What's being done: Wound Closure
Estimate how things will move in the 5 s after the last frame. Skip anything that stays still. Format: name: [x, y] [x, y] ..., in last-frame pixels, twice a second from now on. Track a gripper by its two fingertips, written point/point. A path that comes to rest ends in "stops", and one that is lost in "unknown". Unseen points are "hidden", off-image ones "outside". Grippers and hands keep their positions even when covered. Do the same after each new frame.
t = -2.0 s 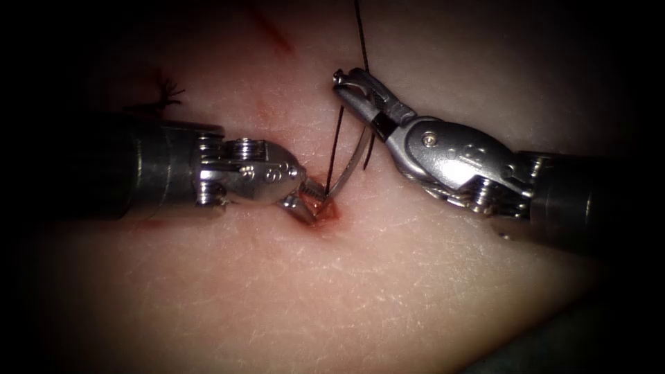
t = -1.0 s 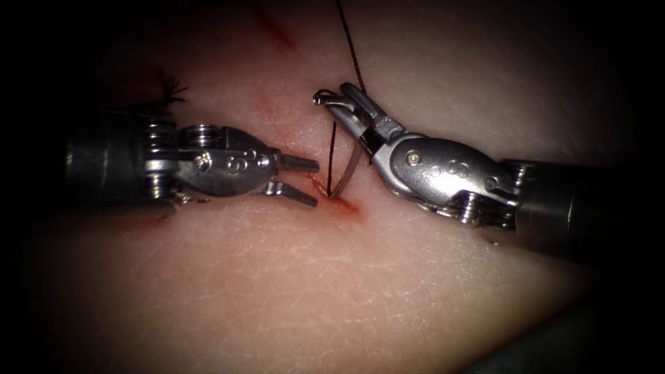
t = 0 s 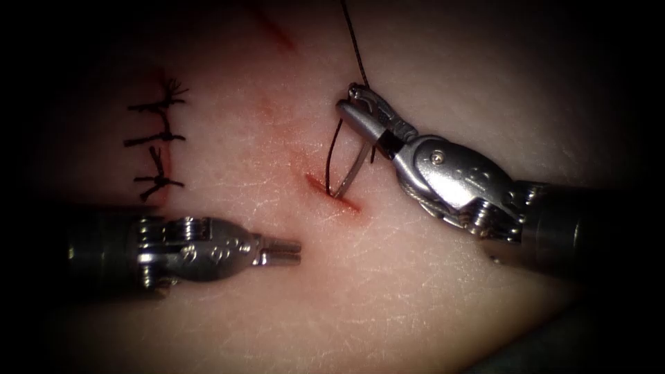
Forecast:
curved suture needle: [359, 149] [357, 149] [355, 151] [351, 153] [348, 158] [340, 169] [327, 189] [299, 214] [298, 216] [331, 187] [334, 185]
black suture thread: [349, 107] [349, 107] [347, 107] [344, 107] [341, 107] [336, 111] [333, 118] [335, 117] [340, 108] [354, 93] [356, 93]
left gripper: [301, 246]/[300, 260] [300, 255]/[299, 265] [292, 256]/[291, 267] [289, 259]/[288, 269] [287, 260]/[286, 269] [281, 261]/[280, 271] [279, 263]/[278, 273] [282, 260]/[281, 270] [275, 257]/[274, 270] [268, 228]/[266, 258] [288, 217]/[277, 271]
right gripper: [339, 105]/[352, 89] [342, 100]/[356, 85] [337, 106]/[351, 91] [332, 111]/[345, 97] [330, 115]/[343, 104] [321, 128]/[332, 121] [306, 148]/[315, 142] [279, 170]/[286, 164] [299, 164]/[307, 158] [377, 170]/[383, 161] [381, 199]/[386, 183]

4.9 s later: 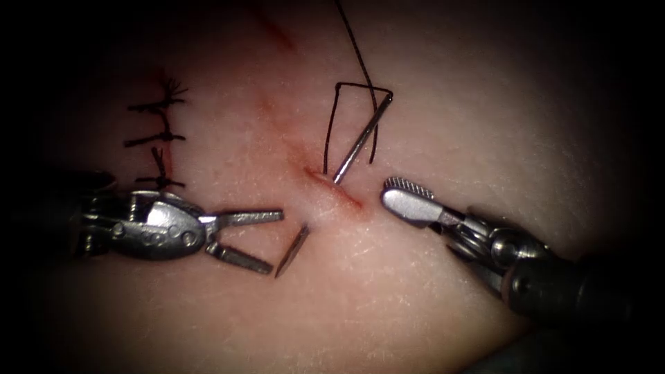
curved suture needle: [334, 185] [335, 185] [329, 199] [305, 239] [265, 285] [219, 326] [204, 340] [192, 346] [163, 320] [158, 317] [183, 246]
black suture thread: [355, 93] [356, 93] [345, 109] [335, 123] [336, 137] [340, 157] [342, 164] [343, 166] [338, 169] [335, 171] [317, 203]
left gripper: [283, 215]/[272, 270] [309, 224]/[294, 273] [316, 242]/[304, 274] [284, 277]/[276, 299] [231, 311]/[221, 335] [173, 339]/[161, 364] [144, 362]/[130, 372] [123, 373]/[109, 373] [83, 369]/[73, 373] [83, 368]/[75, 373] [104, 296]/[103, 335]
right gripper: [382, 197]/[388, 182] [376, 206]/[382, 189] [372, 218]/[377, 199] [364, 237]/[374, 209] [325, 265]/[341, 221] [267, 298]/[285, 235] [258, 290]/[276, 226] [263, 266]/[287, 205] [276, 262]/[302, 202] [287, 237]/[292, 225] [258, 306]/[263, 294]

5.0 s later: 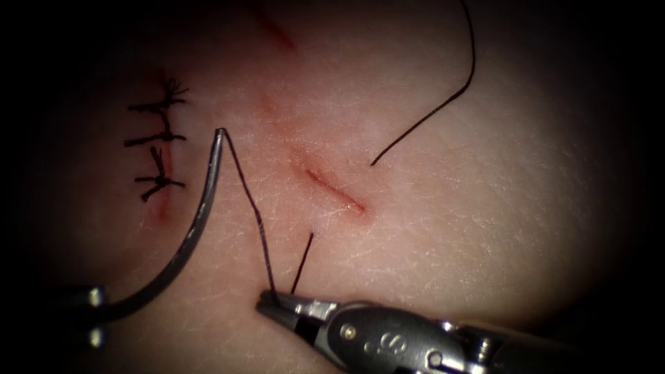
curved suture needle: [183, 246] [176, 237] [124, 116] [127, 116] [138, 108] [151, 100] [159, 99] stops
black suture thread: [317, 203] [302, 218] [291, 182] [295, 180] [303, 181] [296, 197] [276, 216] [252, 206] [244, 203] [244, 199] [241, 216]
left gripper: [104, 296]/[103, 335] [107, 289]/[113, 327] [56, 146]/[62, 168] [67, 141]/[76, 164] [84, 132]/[94, 156] [100, 126]/[112, 151] [112, 122]/[124, 148] [112, 120]/[124, 146] [112, 119]/[125, 146] [113, 121]/[125, 148] [116, 124]/[128, 150]
right gripper: [258, 306]/[263, 294] [192, 346]/[197, 332] [246, 331]/[276, 251] [273, 283]/[298, 214] [292, 259]/[304, 226] [255, 303]/[261, 291] [210, 358]/[218, 338] [263, 312]/[283, 252] [287, 276]/[307, 211] [289, 270]/[299, 239] outside

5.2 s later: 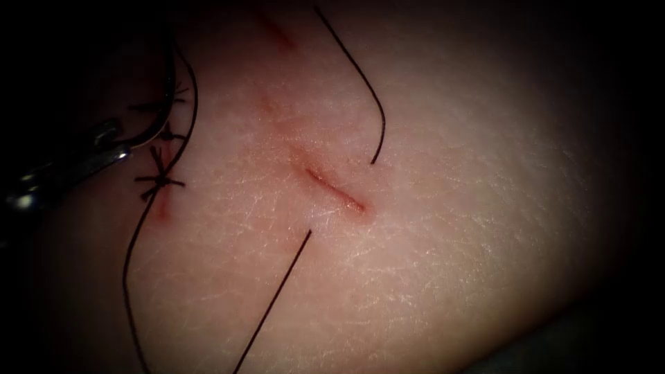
curved suture needle: [163, 101] [164, 101] [164, 101] [164, 101] [164, 101] [172, 105] [182, 111] [183, 111] [183, 111] [217, 77] [222, 64]
black suture thread: [239, 229] [223, 218] [223, 218] [220, 211] [206, 252] [198, 262] [192, 265] [192, 265] [192, 265] [196, 250] [200, 229]
left gripper: [118, 125]/[130, 151] [120, 126]/[131, 152] [120, 127]/[131, 154] [122, 128]/[131, 155] [122, 128]/[132, 155] [130, 133]/[141, 159] [140, 139]/[153, 165] [141, 141]/[154, 168] [142, 141]/[155, 168] [185, 108]/[195, 133] [210, 92]/[220, 115]
right gripper: outside [264, 355]/[282, 274] [291, 282]/[306, 214] [292, 244]/[297, 232] [251, 336]/[256, 323] [310, 323]/[332, 286] [394, 284]/[437, 217] [364, 144]/[414, 116] [369, 132]/[378, 123] [370, 109]/[379, 99] [364, 104]/[382, 89]

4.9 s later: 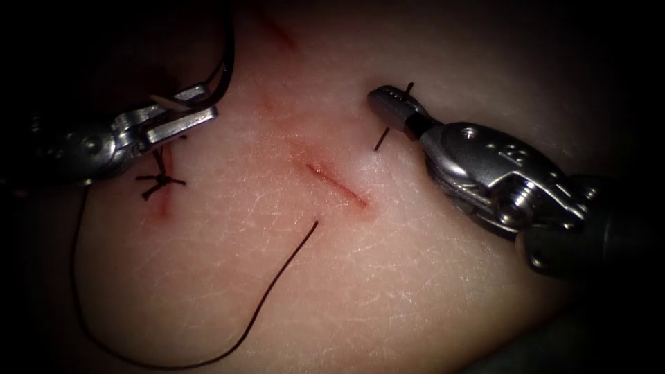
curved suture needle: [221, 60] [226, 78] [229, 96] [231, 115] [233, 130] stops
black suture thread: [197, 234] [208, 208] [206, 208] [204, 208] [203, 208] [206, 208] [211, 208] [220, 205] [231, 203] [253, 187] [281, 161]
left gripper: [206, 90]/[216, 113] [226, 99]/[237, 122] [168, 116]/[170, 158] [109, 134]/[103, 194] [71, 157]/[59, 229] [109, 176]/[92, 249] [145, 183]/[120, 262] [167, 194]/[152, 245] [186, 206]/[184, 220] [238, 159]/[237, 175] [285, 127]/[285, 142]
right gripper: [368, 99]/[377, 89] [347, 125]/[403, 86] [358, 154]/[412, 110] [369, 183]/[420, 133] [377, 206]/[427, 152] [375, 214]/[424, 160] [374, 224]/[422, 169] [375, 237]/[422, 176] [377, 249]/[422, 181] [326, 231]/[341, 197] [291, 231]/[295, 218]

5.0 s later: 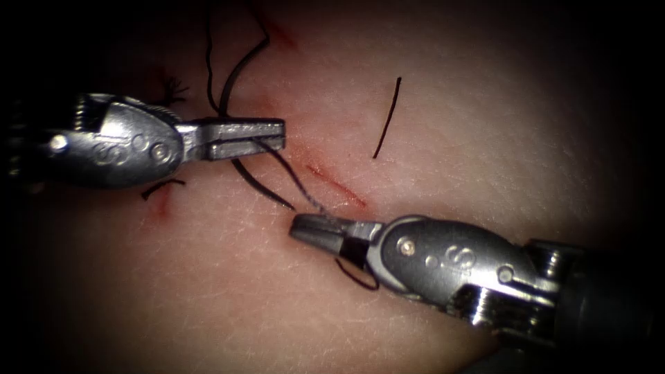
curved suture needle: [230, 129] [230, 129] [230, 129] [230, 129] [233, 131] [246, 140] [248, 145] [250, 158] stops
black suture thread: [281, 161] [288, 170] [311, 173] [306, 183] [309, 186] [318, 175] [310, 177] [291, 175] [293, 163] [311, 144] [322, 135]
left gripper: [285, 127]/[285, 142] [298, 145]/[298, 161] [335, 160]/[336, 177] [325, 162]/[328, 197] [293, 105]/[306, 217] [270, 73]/[285, 189] [292, 107]/[292, 135] [245, 100]/[247, 116] [221, 80]/[224, 97] [256, 74]/[259, 89] [285, 73]/[288, 87]
right gripper: [291, 231]/[295, 218] [367, 224]/[402, 150] [375, 269]/[424, 173] [336, 274]/[380, 206] [365, 252]/[373, 236] [399, 260]/[409, 243] [385, 266]/[403, 234] [378, 283]/[423, 190] [394, 217]/[413, 150] [312, 165]/[317, 151] [234, 161]/[240, 144]

